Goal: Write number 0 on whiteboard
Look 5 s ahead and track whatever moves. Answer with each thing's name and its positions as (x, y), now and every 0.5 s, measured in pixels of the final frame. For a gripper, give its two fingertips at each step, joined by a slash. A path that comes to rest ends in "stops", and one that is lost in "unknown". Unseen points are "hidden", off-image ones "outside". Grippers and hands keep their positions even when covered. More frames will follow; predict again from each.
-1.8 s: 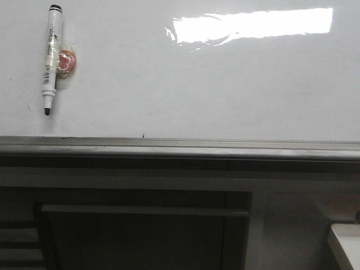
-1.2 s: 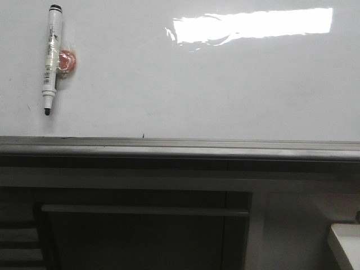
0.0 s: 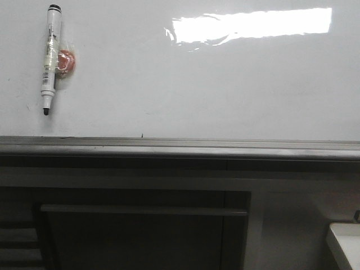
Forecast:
white marker with taped red magnet: (52, 60) (52, 60) (52, 60) (52, 60) (52, 60) (56, 59) (70, 38) (77, 34) (82, 34) (88, 30) (91, 22)
left black gripper: outside outside outside outside (77, 86)/(45, 58) (70, 93)/(52, 74) (74, 77)/(59, 64) (72, 79)/(57, 61) (67, 87)/(52, 62) (66, 87)/(51, 56) (73, 80)/(56, 48)

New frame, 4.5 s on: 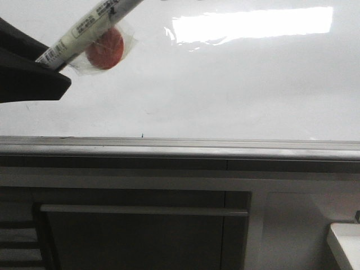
white marker with taped red magnet: (88, 30) (91, 22) (86, 27) (93, 32) (100, 38) (113, 37) (135, 31) (134, 27) (152, 6) (149, 47) (136, 26)
left black gripper: (66, 87)/(51, 56) (73, 80)/(56, 48) (69, 88)/(52, 55) outside outside outside outside outside outside outside outside
right black gripper: outside (112, 3)/(110, 0) (107, 8)/(104, 0) (111, 16)/(107, 5) (115, 24)/(109, 10) (126, 24)/(120, 10) (148, 18)/(143, 6) (145, 14)/(141, 3) outside (163, 47)/(158, 34) (150, 14)/(145, 7)

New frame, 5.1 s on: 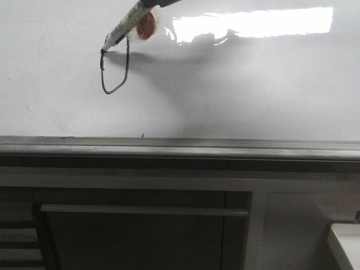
white marker with taped red magnet: (133, 17) (111, 46) (108, 58) (109, 51) (105, 34) (100, 24) (37, 39) (33, 58) (37, 63) stops
left black gripper: outside outside (79, 89)/(60, 52) (102, 86)/(86, 58) (99, 83)/(81, 58) (96, 77)/(77, 54) (50, 78)/(37, 45) (48, 91)/(44, 55) (55, 93)/(53, 58) (54, 72)/(42, 36) (46, 48)/(24, 8)
right black gripper: (146, 6)/(141, 0) (126, 32)/(118, 17) (124, 45)/(112, 28) (127, 38)/(114, 21) (124, 19)/(113, 5) (110, 8)/(103, 0) outside outside outside outside outside

